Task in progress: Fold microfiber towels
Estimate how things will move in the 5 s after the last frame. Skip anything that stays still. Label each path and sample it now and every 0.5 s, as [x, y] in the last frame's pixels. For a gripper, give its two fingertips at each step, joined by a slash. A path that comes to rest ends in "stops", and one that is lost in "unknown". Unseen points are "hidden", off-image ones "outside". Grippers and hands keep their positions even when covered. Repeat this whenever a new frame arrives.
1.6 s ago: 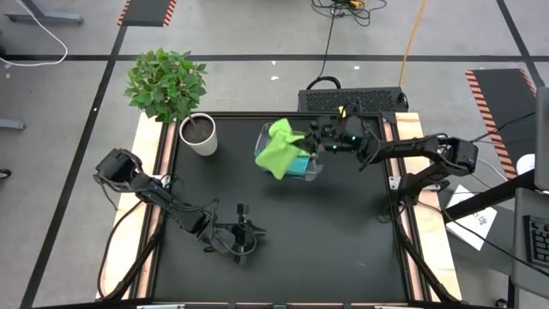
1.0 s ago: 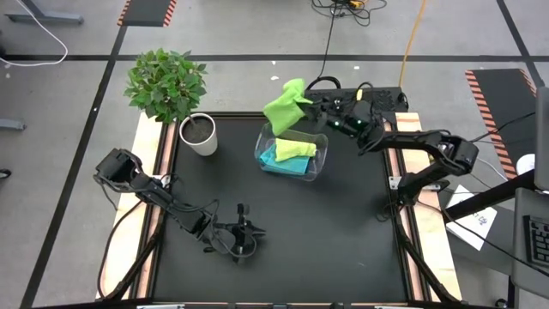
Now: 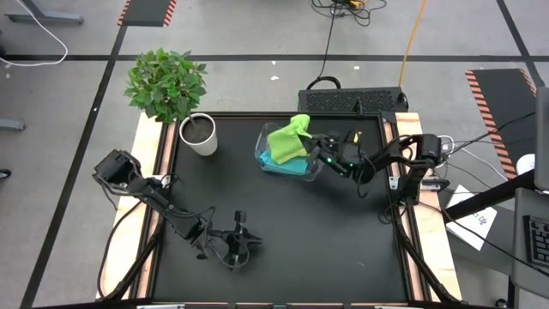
green microfiber towel: [288, 140] [290, 141] [292, 143] [294, 144] [299, 147] [305, 149] stops
left gripper: [262, 243]/[263, 239] [263, 243]/[264, 239] [263, 243]/[264, 239] [263, 243]/[264, 239] [264, 241]/[265, 238] [265, 239]/[266, 236] [265, 233]/[265, 230] [263, 226]/[263, 223] [258, 212]/[258, 210] [252, 199]/[252, 196] [246, 189]/[246, 186]
right gripper: [298, 136]/[301, 134] [299, 139]/[304, 136] [300, 141]/[307, 137] [300, 143]/[311, 139] [299, 160]/[307, 153] [298, 176]/[303, 167] [320, 192]/[323, 187] [339, 204]/[340, 201] [346, 198]/[347, 196] [353, 193]/[353, 190] [358, 191]/[358, 188]

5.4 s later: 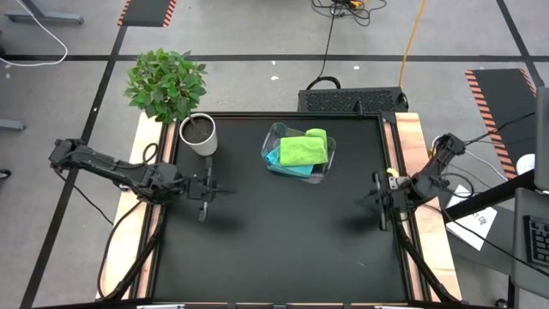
left gripper: [237, 192]/[237, 190] [235, 195]/[235, 192] [234, 197]/[234, 194] [226, 193]/[225, 189] [216, 188]/[215, 182] [209, 185]/[209, 178] [211, 190]/[212, 185] [210, 192]/[212, 187] [218, 187]/[219, 182] stops
right gripper: [354, 203]/[354, 201] [350, 187]/[350, 185] [345, 171]/[345, 169] [344, 168]/[344, 166] stops

